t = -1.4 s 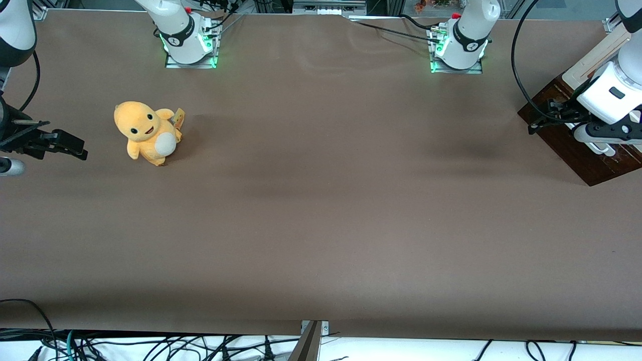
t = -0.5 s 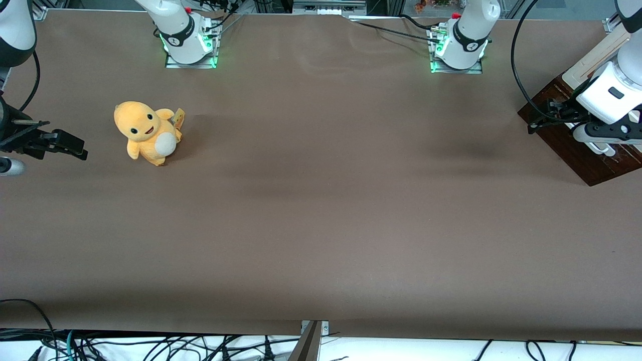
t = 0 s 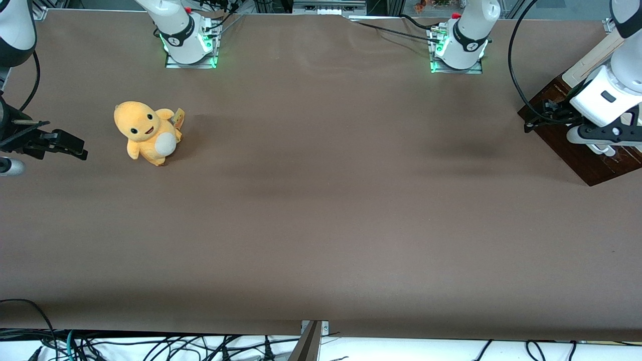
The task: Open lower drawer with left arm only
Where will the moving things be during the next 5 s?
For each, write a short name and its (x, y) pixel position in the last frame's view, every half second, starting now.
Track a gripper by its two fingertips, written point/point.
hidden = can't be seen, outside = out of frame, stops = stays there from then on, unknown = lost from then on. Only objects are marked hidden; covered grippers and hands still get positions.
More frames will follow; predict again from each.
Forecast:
gripper: (526, 129)/(566, 131) (517, 134)/(555, 136) (528, 138)/(569, 136) (536, 144)/(577, 136) (543, 150)/(578, 135) (553, 147)/(577, 133) (563, 142)/(584, 129) (573, 137)/(593, 126) (573, 132)/(586, 123) (580, 129)/(584, 126) (579, 129)/(583, 126)

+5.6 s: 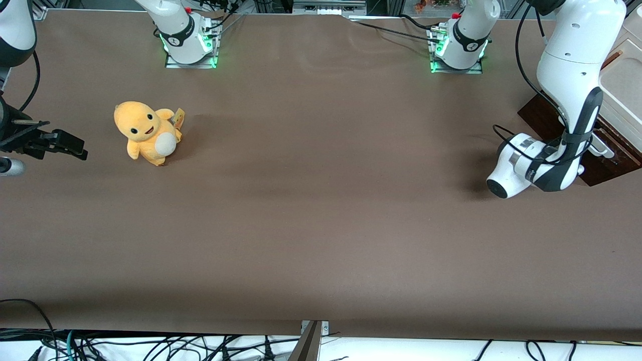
lower wooden drawer with white handle: (596, 131) (593, 133) (590, 135) (588, 137) (587, 137) (585, 138) (582, 139) stops
gripper: (579, 130)/(583, 128) (576, 132)/(580, 130) (568, 139)/(572, 137) (562, 143)/(566, 140) (562, 143)/(566, 141) (559, 145)/(563, 142) (555, 145)/(560, 143) (553, 145)/(558, 143) (542, 146)/(561, 137) (537, 147)/(560, 136) (520, 147)/(548, 136)

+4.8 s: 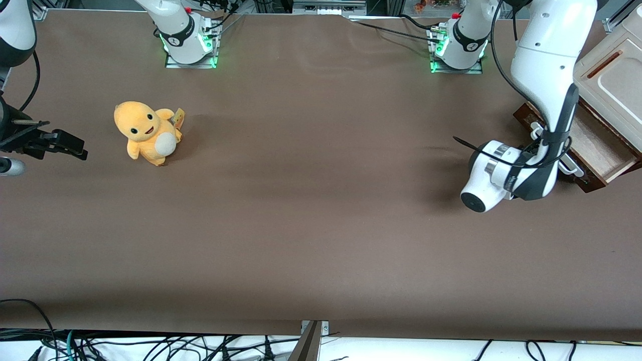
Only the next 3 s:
gripper: (525, 146)/(550, 134) (515, 147)/(549, 140) (520, 152)/(557, 148) (533, 139)/(572, 137) (521, 142)/(560, 144) (515, 133)/(554, 135) (526, 131)/(565, 132)

